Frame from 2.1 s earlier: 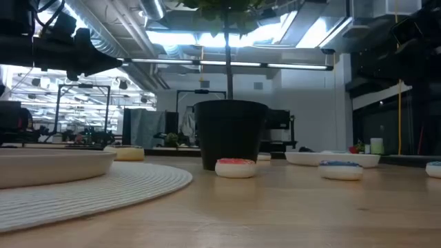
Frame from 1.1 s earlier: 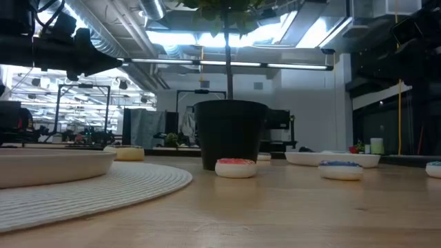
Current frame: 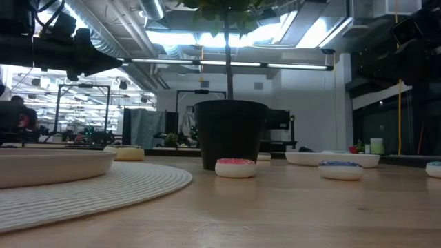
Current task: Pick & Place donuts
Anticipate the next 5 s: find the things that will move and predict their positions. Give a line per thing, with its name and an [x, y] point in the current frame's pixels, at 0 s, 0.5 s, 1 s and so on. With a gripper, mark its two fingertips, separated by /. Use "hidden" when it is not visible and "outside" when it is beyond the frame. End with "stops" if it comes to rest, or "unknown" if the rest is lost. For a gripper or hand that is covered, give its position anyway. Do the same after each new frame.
robot's left gripper: [121, 65]/[121, 64] [121, 65]/[121, 64] [121, 65]/[121, 64] [120, 47]/[122, 44] [118, 21]/[119, 12] [129, 6]/outside [134, 9]/outside [132, 12]/outside [115, 4]/outside outside outside

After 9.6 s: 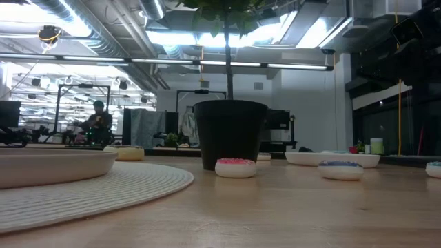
light blue frosted donut: hidden hidden hidden [0, 34] [3, 35] [31, 46] [71, 57] [108, 77] [142, 99] [164, 112] [201, 107]
robot's left gripper: outside outside outside outside outside [26, 46]/[26, 46] [67, 57]/[67, 57] [105, 76]/[105, 76] [137, 98]/[137, 98] [160, 109]/[160, 109] [199, 104]/[199, 104]

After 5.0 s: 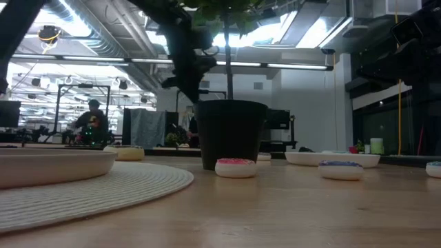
light blue frosted donut: [201, 107] hidden hidden hidden hidden [231, 101] [234, 91] [237, 87] [237, 86] [234, 88] [230, 89]
robot's left gripper: [199, 104]/[199, 104] [221, 105]/[221, 105] [230, 101]/[230, 101] [229, 101]/[229, 101] [224, 103]/[224, 103] [223, 102]/[223, 102] [228, 91]/[228, 91] [231, 84]/[231, 84] [231, 85]/[231, 85] [228, 86]/[228, 86] [222, 89]/[222, 89]
robot's right gripper: [359, 72]/[355, 74] [359, 72]/[355, 74] [359, 72]/[355, 74] [359, 72]/[355, 74] [358, 73]/[354, 74] [356, 24]/[352, 27] outside outside [305, 2]/[312, 10] [274, 33]/[281, 42] [250, 58]/[256, 67]

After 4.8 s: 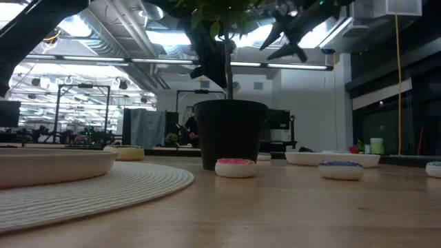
robot's right gripper: [258, 51]/[264, 60] [245, 70]/[251, 79] [229, 76]/[235, 85] [227, 76]/[233, 85] [227, 75]/[232, 84] [231, 80]/[237, 89] [231, 79]/[236, 89] [230, 76]/[235, 87] [231, 78]/[235, 86] [232, 81]/[233, 83] [235, 81]/[235, 82]

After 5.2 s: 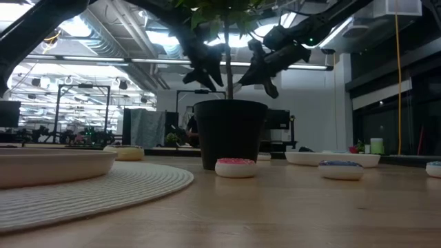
light blue frosted donut: [234, 89] [245, 87] [263, 91] [281, 94] [296, 100] [299, 118] [300, 133] [300, 143] [301, 148] [304, 150] [305, 151]
robot's right gripper: [237, 83]/[238, 84] [249, 82]/[249, 83] [273, 83]/[274, 83] [290, 88]/[290, 88] [300, 97]/[300, 97] [306, 118]/[306, 119] [301, 129]/[301, 129] [302, 139]/[302, 139] [302, 144]/[302, 144] [302, 144]/[306, 149] [302, 146]/[307, 151]

